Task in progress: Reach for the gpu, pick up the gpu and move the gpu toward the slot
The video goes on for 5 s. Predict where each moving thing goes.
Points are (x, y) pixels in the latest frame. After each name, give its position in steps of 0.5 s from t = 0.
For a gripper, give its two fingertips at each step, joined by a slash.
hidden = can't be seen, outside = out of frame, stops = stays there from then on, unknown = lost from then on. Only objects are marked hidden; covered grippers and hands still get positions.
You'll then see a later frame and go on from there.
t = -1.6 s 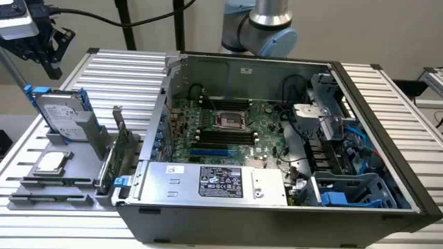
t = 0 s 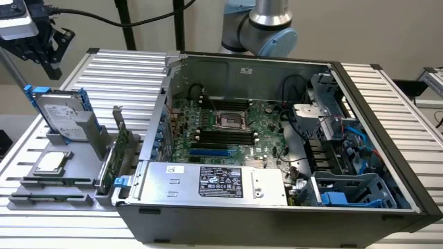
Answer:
black two-finger gripper: (53, 78)/(59, 77) (57, 85)/(64, 84) (62, 92)/(69, 91) (67, 99)/(74, 98) (72, 106)/(79, 105) (81, 113)/(87, 111) (87, 117)/(93, 116) (88, 121)/(94, 119) (90, 124)/(96, 123) (92, 127)/(98, 126) (90, 127)/(100, 127)

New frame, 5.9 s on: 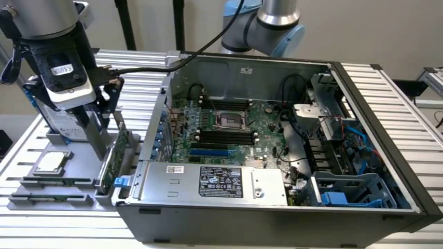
black two-finger gripper: (84, 127)/(105, 127) (86, 130)/(107, 130) (88, 133)/(109, 133) (90, 137)/(110, 137) (92, 141)/(112, 140) (94, 145)/(113, 144) (95, 148)/(115, 147) (97, 151)/(116, 150) (98, 154)/(117, 153) (99, 156)/(118, 155) (100, 158)/(119, 157)

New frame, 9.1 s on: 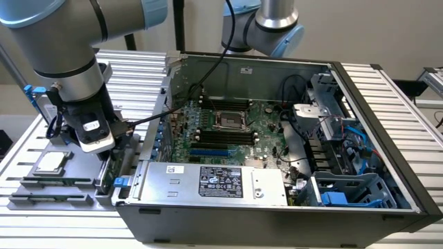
green graphics card: (113, 156) (112, 155) (111, 154) (111, 153) (108, 148) (105, 143) (102, 138) (100, 133) (99, 126) (99, 118) (98, 111)
black two-finger gripper: (106, 160)/(116, 160) (105, 159)/(115, 158) (104, 157)/(114, 157) (103, 156)/(113, 156) (100, 149)/(111, 149) (98, 142)/(109, 143) (95, 136)/(106, 136) (92, 129)/(104, 130) (91, 121)/(103, 122) (90, 112)/(102, 113) (89, 102)/(102, 104)

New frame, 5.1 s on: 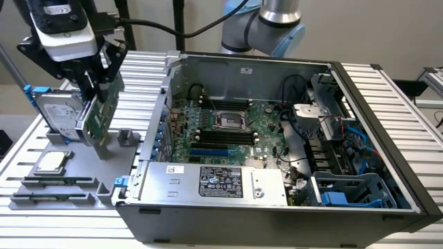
green graphics card: (100, 109) (110, 102) (121, 96) (135, 93) (148, 94) (161, 94) (174, 95) (189, 96) (204, 95) (216, 94) (227, 93)
black two-finger gripper: (89, 100)/(103, 102) (100, 91)/(114, 92) (112, 83)/(126, 84) (127, 81)/(141, 82) (141, 82)/(156, 83) (156, 82)/(169, 84) (169, 83)/(183, 85) (184, 84)/(197, 86) (199, 85)/(212, 87) (211, 86)/(224, 88) (222, 85)/(235, 87)

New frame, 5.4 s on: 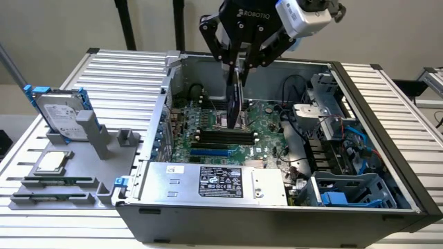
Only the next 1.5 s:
green graphics card: (235, 92) (239, 93) (243, 94) (244, 95)

